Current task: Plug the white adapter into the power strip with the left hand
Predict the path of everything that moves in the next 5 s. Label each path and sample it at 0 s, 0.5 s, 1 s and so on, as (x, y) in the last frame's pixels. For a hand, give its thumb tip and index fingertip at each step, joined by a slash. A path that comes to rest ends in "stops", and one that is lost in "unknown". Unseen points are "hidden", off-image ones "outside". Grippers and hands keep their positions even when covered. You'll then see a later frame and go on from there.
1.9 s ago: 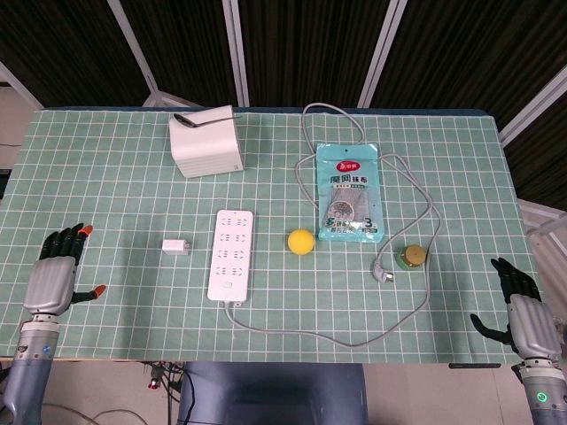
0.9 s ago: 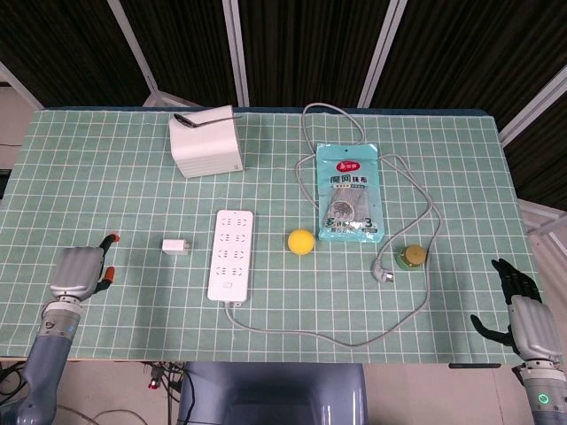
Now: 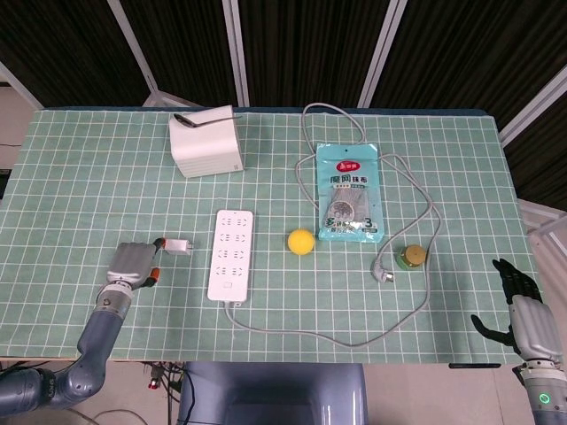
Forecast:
white adapter: (178, 247) (188, 246) (195, 247) (197, 249) (198, 250) (198, 250) (198, 250) (198, 250) (203, 249) (203, 230) hidden
left robot hand: (157, 270)/(164, 243) (167, 268)/(176, 242) (176, 268)/(188, 241) (179, 268)/(188, 236) (180, 263)/(187, 230) (183, 256)/(190, 226) (190, 258)/(197, 233) (193, 259)/(200, 237) (198, 257)/(204, 237) (198, 239)/(205, 220) (208, 231)/(217, 213)

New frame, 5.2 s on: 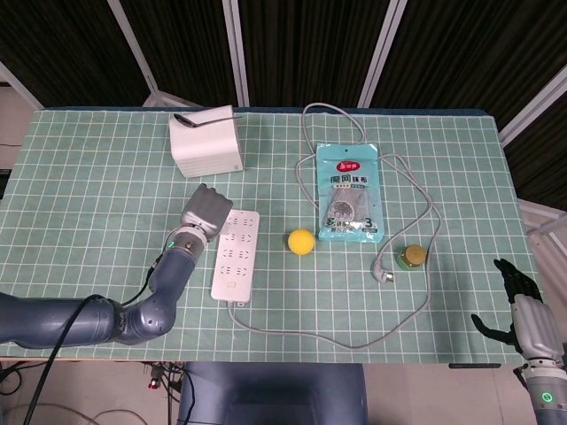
left robot hand: (215, 232)/(225, 215) (225, 235)/(234, 220) (228, 236)/(238, 221) (230, 238)/(240, 223) (230, 238)/(240, 223) (231, 239)/(241, 224) (234, 241)/(243, 226) (235, 242)/(246, 223) (232, 241)/(247, 206) (240, 237)/(250, 206) (270, 227)/(257, 224)

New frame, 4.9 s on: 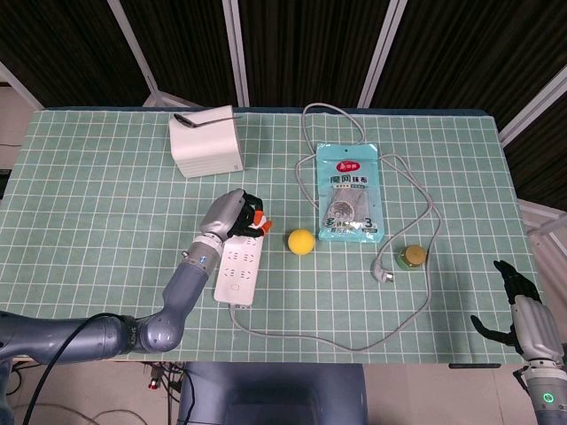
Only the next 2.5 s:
left robot hand: (269, 224)/(257, 220) (273, 239)/(256, 236) (269, 233)/(252, 230) (272, 234)/(253, 232) (276, 239)/(258, 236) (274, 239)/(258, 237)

